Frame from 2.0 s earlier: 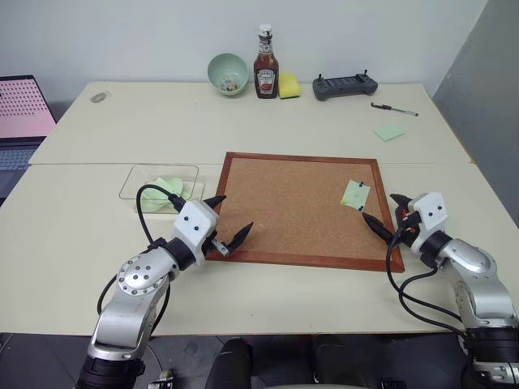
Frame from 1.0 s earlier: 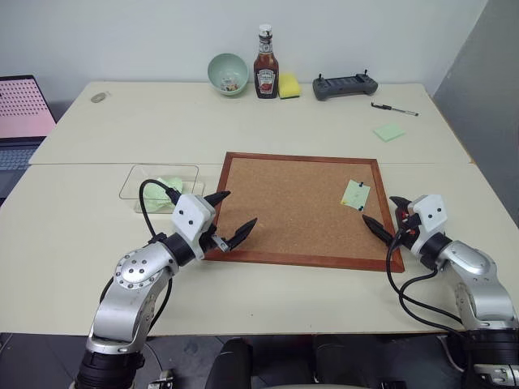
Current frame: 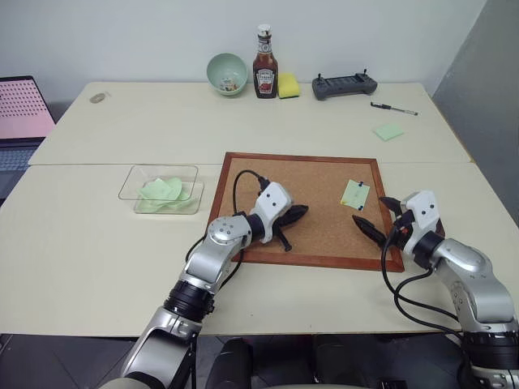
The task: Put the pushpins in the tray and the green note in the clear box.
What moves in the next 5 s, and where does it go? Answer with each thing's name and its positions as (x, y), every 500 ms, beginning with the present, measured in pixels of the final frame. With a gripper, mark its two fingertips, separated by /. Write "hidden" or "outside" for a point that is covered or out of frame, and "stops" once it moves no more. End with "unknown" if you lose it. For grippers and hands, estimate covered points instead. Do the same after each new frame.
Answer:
black pushpin: (361, 184) (361, 184) (361, 184) (361, 184) (362, 184) (362, 180) (367, 173) (400, 196) (428, 220) (427, 222) (425, 227)
right gripper: (352, 215)/(379, 198) (347, 188)/(374, 173) (349, 183)/(370, 173) (355, 183)/(366, 177) (360, 183)/(363, 182) (361, 179)/(363, 177) (365, 172)/(367, 169) (398, 196)/(400, 193) (427, 220)/(428, 217) (420, 231)/(436, 216) (410, 233)/(439, 214)

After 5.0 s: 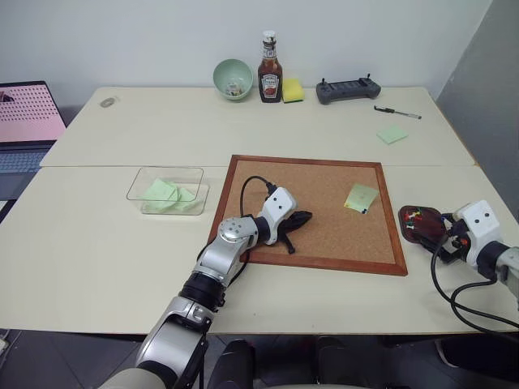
blue pushpin: (364, 211) (364, 211) (364, 211) (364, 211) (364, 211) (364, 211) (364, 211) (364, 211) (364, 211) (372, 212) (390, 216)
right gripper: (410, 233)/(439, 214) (406, 237)/(430, 220) (381, 230)/(404, 212) (356, 222)/(378, 204) (350, 217)/(367, 202) (356, 211)/(365, 203) (361, 207)/(362, 204) (359, 215)/(369, 205) (361, 213)/(366, 208) (369, 214)/(372, 211) (388, 218)/(391, 214)

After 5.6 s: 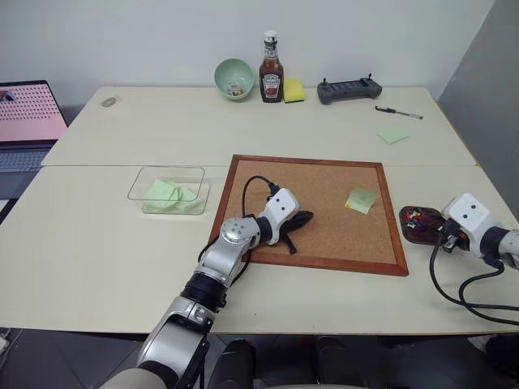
green sticky note: (361, 200) (361, 200) (361, 200) (361, 198) (361, 197) (361, 199) (362, 187) (357, 188) (351, 188) (346, 188) (343, 183)
yellow pushpin: (348, 205) (348, 205) (348, 205) (348, 205) (348, 205) (347, 202) (345, 193) (340, 190) (334, 186) (328, 182) (325, 177)
left gripper: (313, 212)/(314, 215) (313, 212)/(314, 215) (312, 212)/(313, 215) (312, 212)/(313, 215) (311, 212)/(312, 215) (311, 211)/(312, 214) (311, 211)/(312, 214) (312, 205)/(320, 213) (313, 198)/(330, 213) (317, 190)/(340, 207) (324, 184)/(348, 199)
right gripper: (411, 222)/(414, 219) (400, 228)/(415, 210) (367, 230)/(386, 205) (339, 222)/(356, 201) (341, 210)/(354, 197) (344, 204)/(347, 201) (343, 195)/(345, 192) (338, 192)/(341, 189) (332, 189)/(335, 185) (326, 185)/(329, 181) (323, 180)/(326, 176)

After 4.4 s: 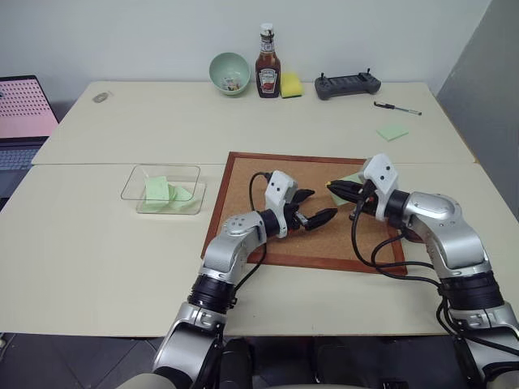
green sticky note: (346, 189) (344, 184) (343, 180) (342, 177) (341, 174) (333, 177) (328, 177) (329, 182) (330, 182) (300, 173) (251, 158)
yellow pushpin: (328, 183) (326, 178) (324, 175) (323, 174) (323, 173) (346, 166) (370, 162) (399, 186) (411, 208) hidden hidden
left gripper: (315, 191)/(338, 209) (322, 185)/(346, 201) (328, 184)/(347, 195) (333, 185)/(344, 192) (337, 186)/(340, 188) (331, 186)/(333, 188) (326, 188)/(327, 189) (325, 192)/(326, 193) (325, 192)/(327, 194) (296, 183)/(297, 184) (247, 167)/(248, 169)
right gripper: (327, 186)/(329, 182) (323, 181)/(326, 177) (322, 179)/(325, 175) (321, 177)/(324, 173) (320, 176)/(324, 172) (344, 169)/(347, 165) (367, 165)/(371, 161) (396, 190)/(401, 184) (407, 211)/(414, 204) (377, 216)/(391, 194) (329, 207)/(340, 177)

